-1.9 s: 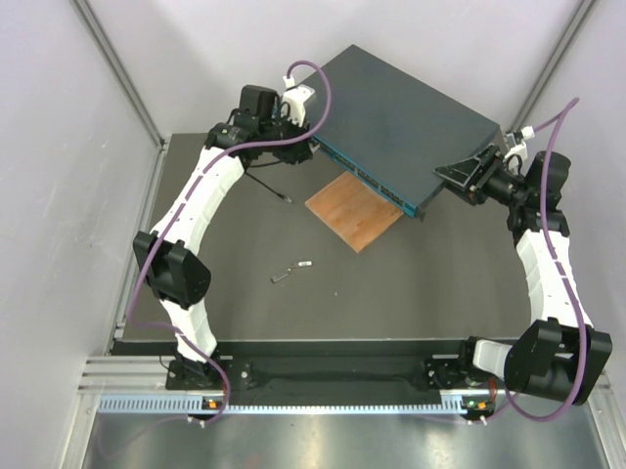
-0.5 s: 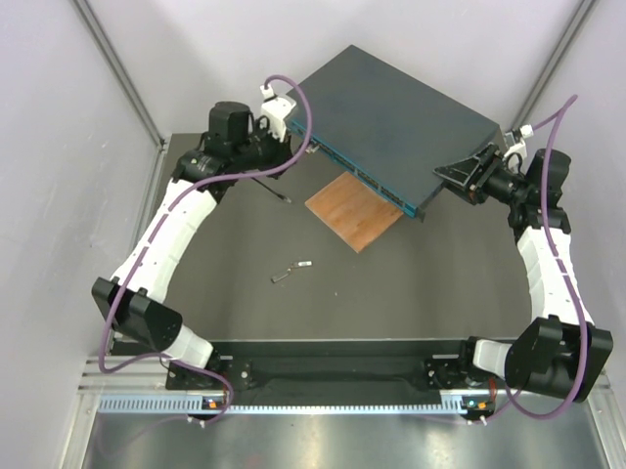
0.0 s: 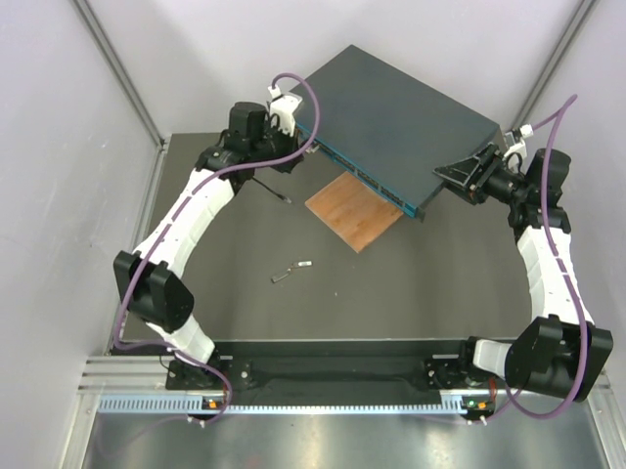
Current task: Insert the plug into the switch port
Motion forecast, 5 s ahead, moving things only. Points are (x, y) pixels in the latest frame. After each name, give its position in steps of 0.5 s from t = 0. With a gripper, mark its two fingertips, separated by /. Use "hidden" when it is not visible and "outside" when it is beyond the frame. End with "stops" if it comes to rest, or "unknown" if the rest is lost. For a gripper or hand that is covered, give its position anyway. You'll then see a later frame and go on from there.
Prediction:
robot's left gripper: (302, 157)/(302, 157) (308, 152)/(308, 152) (314, 153)/(314, 153) (318, 152)/(318, 152) (318, 154)/(318, 154) (272, 162)/(281, 167) (268, 222)/(275, 234) (288, 260)/(290, 270) (295, 261)/(296, 269) (299, 265)/(299, 265) (298, 240)/(298, 242)
robot's right gripper: (435, 171)/(441, 180) (435, 171)/(440, 180) (435, 171)/(440, 180) (435, 171)/(440, 179) (435, 170)/(440, 179) (435, 171)/(441, 180) (436, 172)/(454, 180) (440, 185)/(464, 185) (441, 198)/(468, 196) (443, 196)/(470, 194) (456, 162)/(479, 157)

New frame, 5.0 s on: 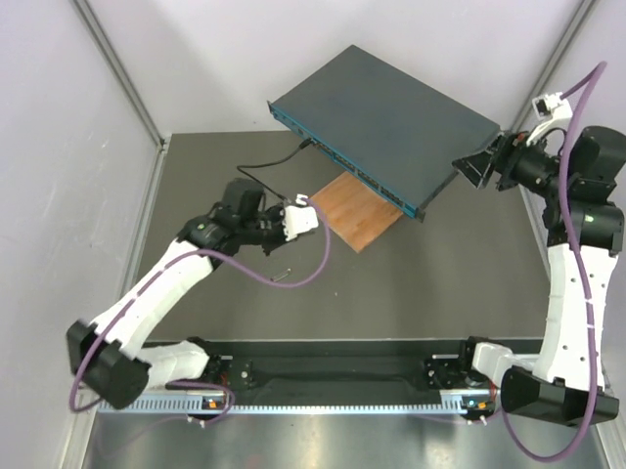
silver transceiver plug with white label: hidden (283, 187) (277, 193) (279, 194) (282, 194) (291, 199) (306, 217) (309, 228) (308, 231) (307, 231) (310, 210)
robot's left gripper: (297, 236)/(298, 238) (279, 191)/(280, 193) (269, 192)/(270, 194) (273, 193)/(273, 194) (275, 192)/(275, 193) (278, 190)/(286, 214) (291, 218)/(296, 239) (288, 218)/(292, 240) (297, 221)/(298, 234) (301, 228)/(301, 232) (301, 228)/(303, 232)
robot's right gripper: (455, 160)/(477, 155) (352, 165)/(363, 157) (286, 190)/(295, 183) (273, 196)/(277, 193) (277, 206)/(277, 206) (295, 207)/(295, 207) (310, 227)/(310, 227) (310, 239)/(310, 239) (307, 242)/(307, 242) (306, 242)/(306, 241) (330, 196)/(337, 183)

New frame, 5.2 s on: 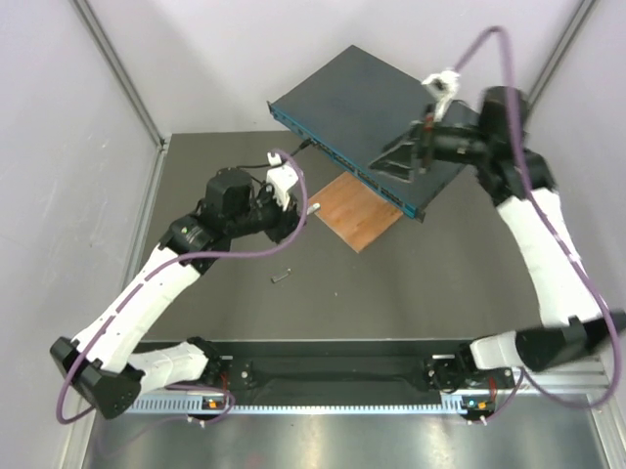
silver transceiver plug with white label: (310, 210) (293, 168) (290, 152) (302, 154) (309, 147) (310, 147) (311, 148) (311, 148) stops
robot's left gripper: (302, 216)/(304, 219) (285, 158)/(288, 159) (277, 158)/(280, 160) (299, 168)/(302, 170) (302, 156)/(305, 158) (304, 157)/(308, 159) (305, 157)/(309, 159) (305, 159)/(308, 161) (305, 160)/(309, 162) (307, 167)/(310, 170) (308, 159)/(311, 161)
robot's right gripper: (369, 164)/(382, 149) (462, 166)/(480, 176) (446, 166)/(456, 180) (441, 165)/(442, 172) stops

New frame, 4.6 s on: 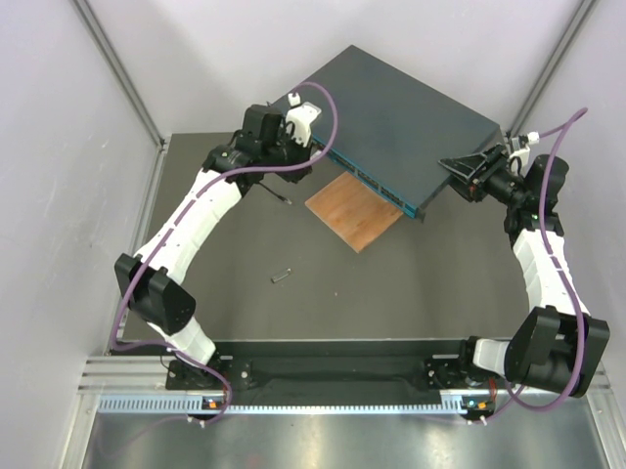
robot's left gripper: (306, 168)/(310, 170) (308, 160)/(311, 162) (307, 161)/(310, 163) (305, 161)/(308, 163) (306, 158)/(309, 160) (306, 159)/(309, 161) (307, 158)/(310, 160) (308, 158)/(311, 160) (307, 157)/(310, 160) (310, 154)/(313, 156) (311, 154)/(315, 156)

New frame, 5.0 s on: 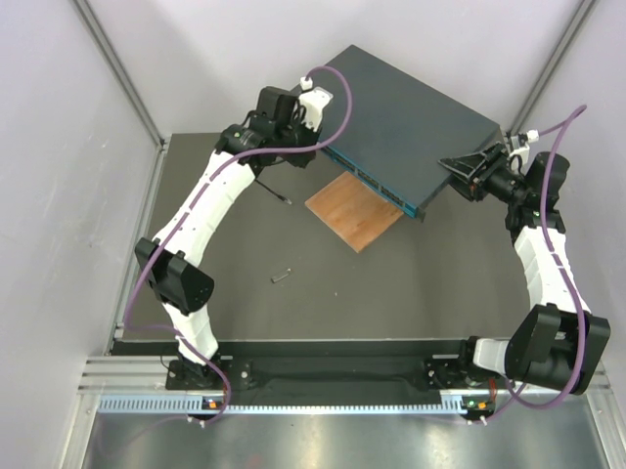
robot's left gripper: (311, 154)/(315, 156) (311, 153)/(315, 155) (288, 150)/(303, 160) (295, 161)/(295, 161) (309, 159)/(309, 159) (315, 150)/(315, 150) (317, 150)/(317, 150) (318, 150)/(318, 150) (319, 154)/(319, 154) (278, 196)/(287, 209) (267, 269)/(272, 283)
robot's right gripper: (440, 164)/(442, 173) (440, 164)/(442, 174) (440, 164)/(442, 174) (440, 164)/(442, 174) (440, 164)/(442, 174) (440, 165)/(442, 174) (440, 164)/(442, 174) (440, 164)/(442, 174) (440, 165)/(442, 174) (440, 161)/(445, 174) (451, 165)/(465, 178)

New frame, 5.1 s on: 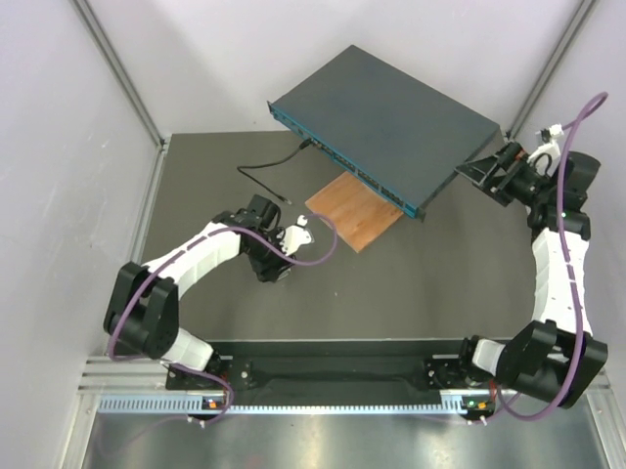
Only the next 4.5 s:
small silver transceiver plug: (281, 277) (282, 277) (290, 258) (297, 222) (299, 205) (299, 202) (295, 198) stops
robot's left gripper: (270, 266)/(275, 280) (273, 278)/(277, 286) (277, 278)/(278, 280) (293, 220)/(294, 222) (293, 209)/(295, 211) (293, 207)/(294, 209) (282, 203)/(294, 218) (287, 197)/(294, 207) (287, 197)/(294, 208) (290, 201)/(292, 204)
robot's right gripper: (459, 167)/(475, 181) (474, 166)/(492, 179) (480, 160)/(495, 168) (416, 153)/(427, 150) (320, 185)/(327, 177) (297, 200)/(300, 197) (300, 189)/(300, 189) (296, 193)/(296, 193) stops

